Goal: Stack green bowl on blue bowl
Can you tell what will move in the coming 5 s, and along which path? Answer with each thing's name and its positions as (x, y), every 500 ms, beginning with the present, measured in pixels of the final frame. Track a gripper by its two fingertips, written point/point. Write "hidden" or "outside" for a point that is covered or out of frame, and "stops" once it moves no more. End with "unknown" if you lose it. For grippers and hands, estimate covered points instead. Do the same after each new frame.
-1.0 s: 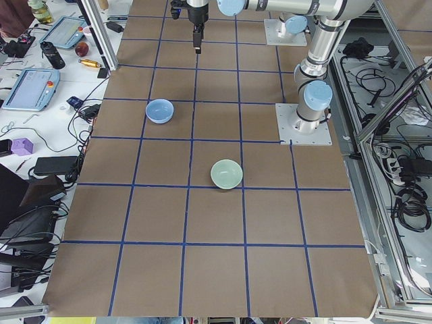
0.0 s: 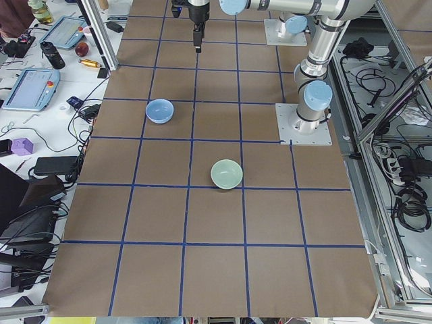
green bowl: (227, 174) (227, 174) (227, 174) (227, 174) (227, 174) (227, 174) (227, 174) (221, 168) (213, 159) (195, 137) (173, 110)
black robot gripper: (198, 53)/(198, 45) (198, 86)/(198, 78) (198, 120)/(198, 110) (202, 154)/(202, 142) (216, 187)/(216, 175) (223, 199)/(223, 186) (226, 199)/(226, 186) (219, 190)/(220, 180) (209, 179)/(210, 172) (190, 155)/(191, 149) (168, 125)/(169, 120)

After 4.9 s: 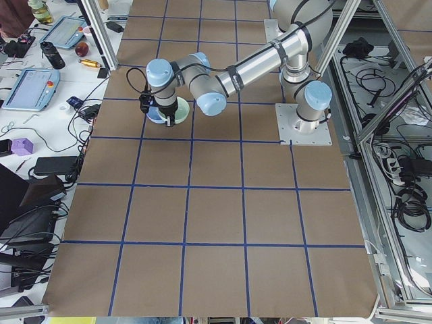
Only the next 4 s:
green bowl: (174, 110) (168, 109) (163, 107) (159, 106) stops
black robot gripper: (169, 126)/(170, 121) (164, 123)/(165, 117) (159, 120)/(160, 114) (156, 115)/(157, 108) (160, 106)/(160, 98) (164, 95)/(165, 86) (177, 78)/(178, 70) (191, 62)/(191, 54) (199, 51)/(199, 44)

